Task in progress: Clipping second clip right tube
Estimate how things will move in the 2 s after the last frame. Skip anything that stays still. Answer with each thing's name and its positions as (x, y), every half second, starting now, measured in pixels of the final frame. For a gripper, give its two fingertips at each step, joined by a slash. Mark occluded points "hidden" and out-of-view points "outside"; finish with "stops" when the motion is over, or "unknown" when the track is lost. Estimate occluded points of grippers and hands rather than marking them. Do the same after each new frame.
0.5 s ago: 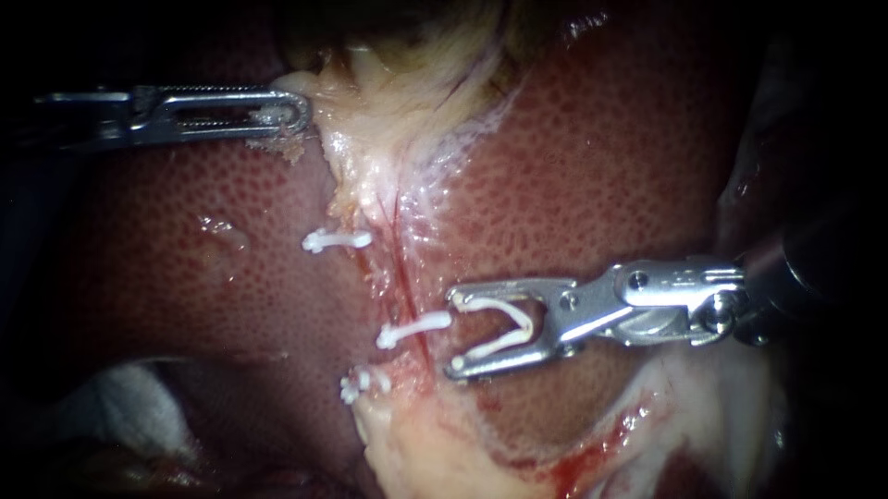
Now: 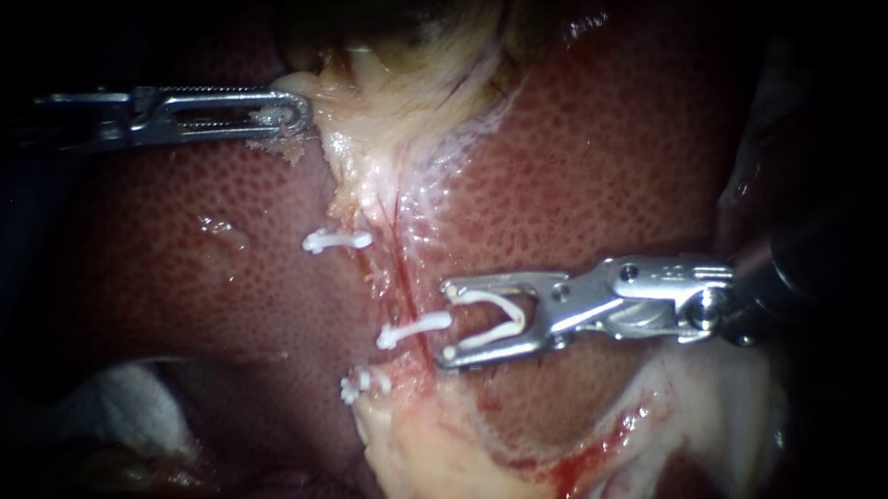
white surgical clip: (487, 323) (449, 316) (429, 319) (418, 323) (413, 328)
right gripper: (443, 287)/(438, 362) (417, 285)/(401, 350) (399, 294)/(384, 354) (387, 304)/(374, 359) (380, 313)/(370, 360)

